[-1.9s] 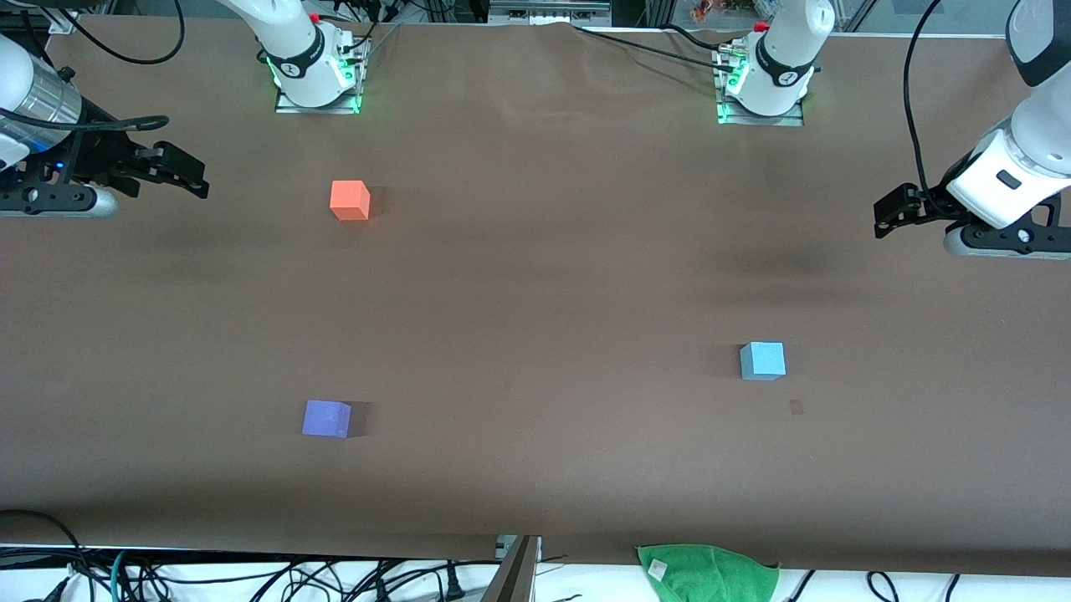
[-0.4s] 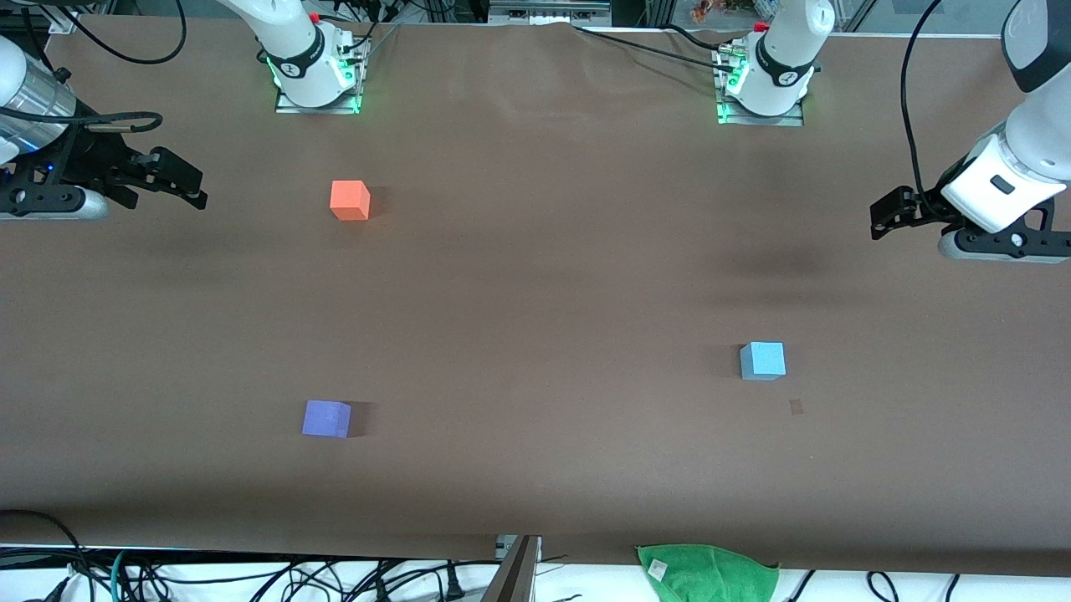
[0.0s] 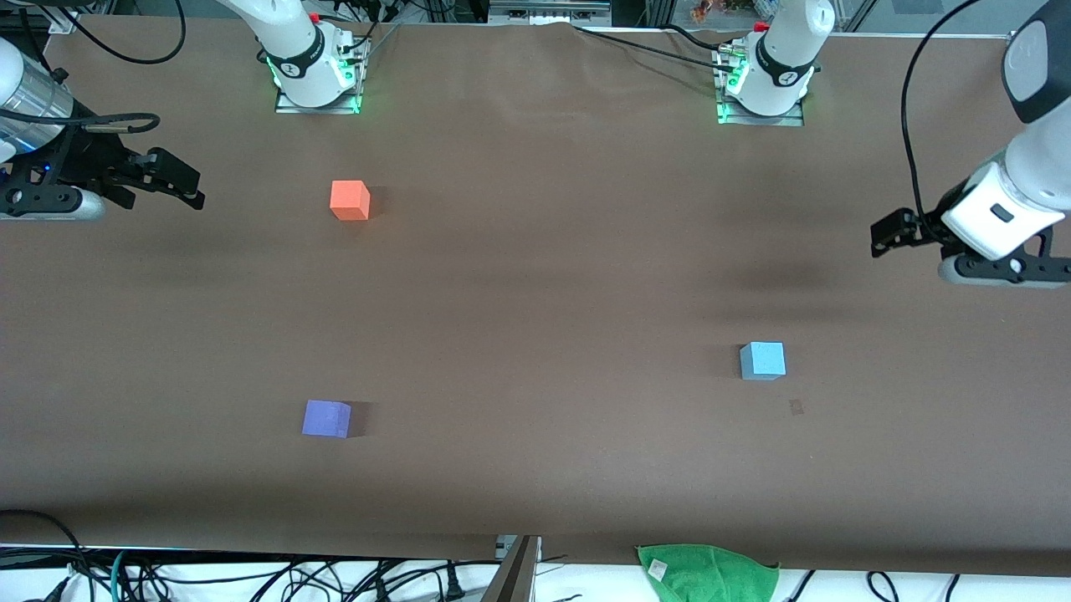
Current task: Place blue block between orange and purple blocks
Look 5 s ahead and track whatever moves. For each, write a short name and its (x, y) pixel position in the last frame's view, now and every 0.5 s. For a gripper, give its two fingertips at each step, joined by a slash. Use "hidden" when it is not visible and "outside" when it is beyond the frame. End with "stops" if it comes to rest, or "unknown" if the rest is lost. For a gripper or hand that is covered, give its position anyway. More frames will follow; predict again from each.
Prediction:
light blue block: (763, 360) (763, 360) (763, 360) (763, 360) (763, 360) (763, 360) (763, 360) (763, 360) (760, 356) (713, 334) hidden
robot's left gripper: (875, 251)/(939, 254) (870, 307)/(933, 311) (808, 343)/(861, 349) (763, 357)/(812, 364) (754, 365)/(800, 371) (749, 366)/(794, 370) (748, 364)/(793, 368) (749, 364)/(778, 367) (752, 369)/(780, 371) (689, 336)/(720, 336) (567, 284)/(596, 283)

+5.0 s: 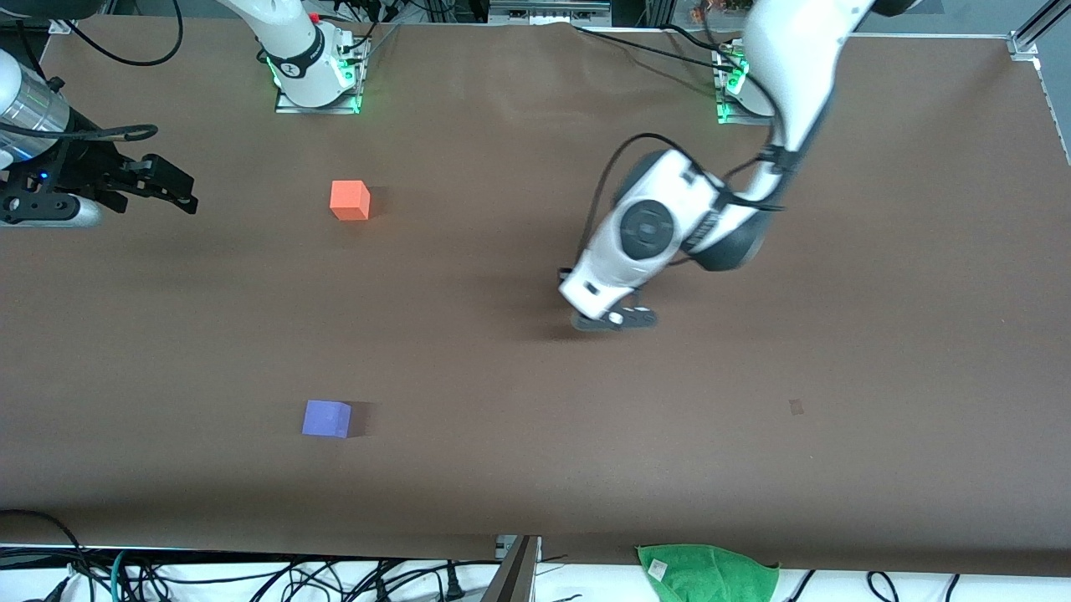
light blue block: hidden hidden hidden (556, 288) (556, 288) (556, 288) (556, 288) (556, 288) (556, 290) (511, 307) (405, 318)
robot's left gripper: (573, 286)/(602, 285) (545, 291)/(571, 291) (535, 295)/(577, 294) (588, 267)/(641, 264) (718, 256)/(779, 253) (829, 279)/(890, 270) (859, 263)/(924, 261) (882, 203)/(953, 208) (881, 192)/(951, 196) stops
robot's right gripper: (127, 206)/(192, 207) (125, 208)/(189, 210) (138, 219)/(200, 221) (171, 239)/(230, 241) (286, 264)/(340, 261) (456, 278)/(504, 280) (523, 285)/(568, 291) (537, 279)/(580, 282) (539, 289)/(573, 291) (518, 311)/(546, 311) (384, 328)/(414, 327)

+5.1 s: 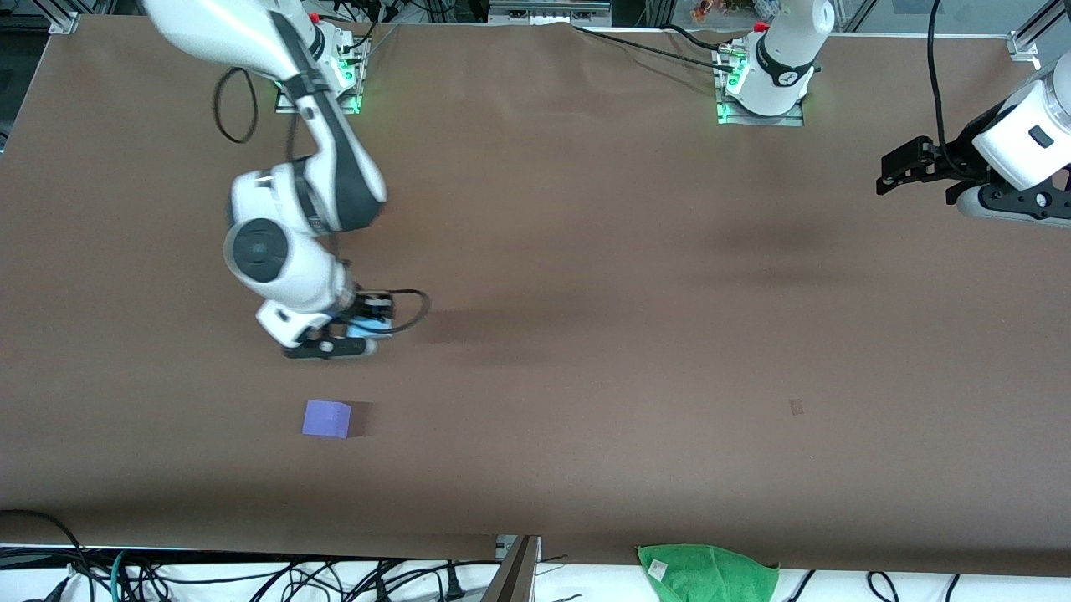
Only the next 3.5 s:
light blue block: (368, 318) (343, 302) stops
robot's right gripper: (351, 320)/(381, 318) (321, 301)/(348, 302) (327, 303)/(352, 305) (319, 307)/(359, 310) (270, 284)/(318, 288) (183, 213)/(242, 213) (171, 205)/(233, 204) (158, 214)/(222, 213)

